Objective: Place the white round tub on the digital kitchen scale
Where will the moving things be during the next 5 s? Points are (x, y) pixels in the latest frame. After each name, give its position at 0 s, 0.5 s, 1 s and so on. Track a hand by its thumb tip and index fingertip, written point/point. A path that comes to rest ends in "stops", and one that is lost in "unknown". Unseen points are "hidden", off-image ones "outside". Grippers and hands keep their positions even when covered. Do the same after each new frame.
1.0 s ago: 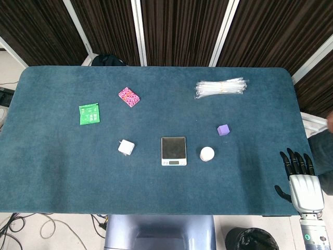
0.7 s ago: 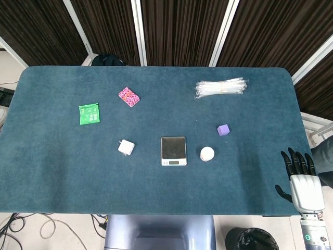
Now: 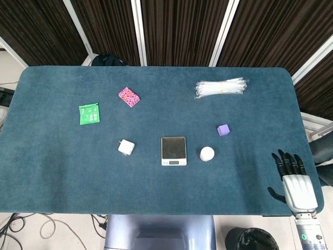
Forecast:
white round tub: (207, 154) (207, 154) (207, 154) (207, 154) (207, 154) (205, 153) (187, 147) (174, 148) stops
five-fingered robot hand: (268, 188)/(273, 154) (238, 174)/(231, 141) (212, 166)/(199, 136) (207, 163)/(196, 138) (206, 160)/(199, 145) (203, 159)/(198, 147) (186, 154)/(180, 140) (173, 155)/(165, 141) (172, 154)/(164, 139) (188, 155)/(175, 126) (243, 164)/(239, 130)

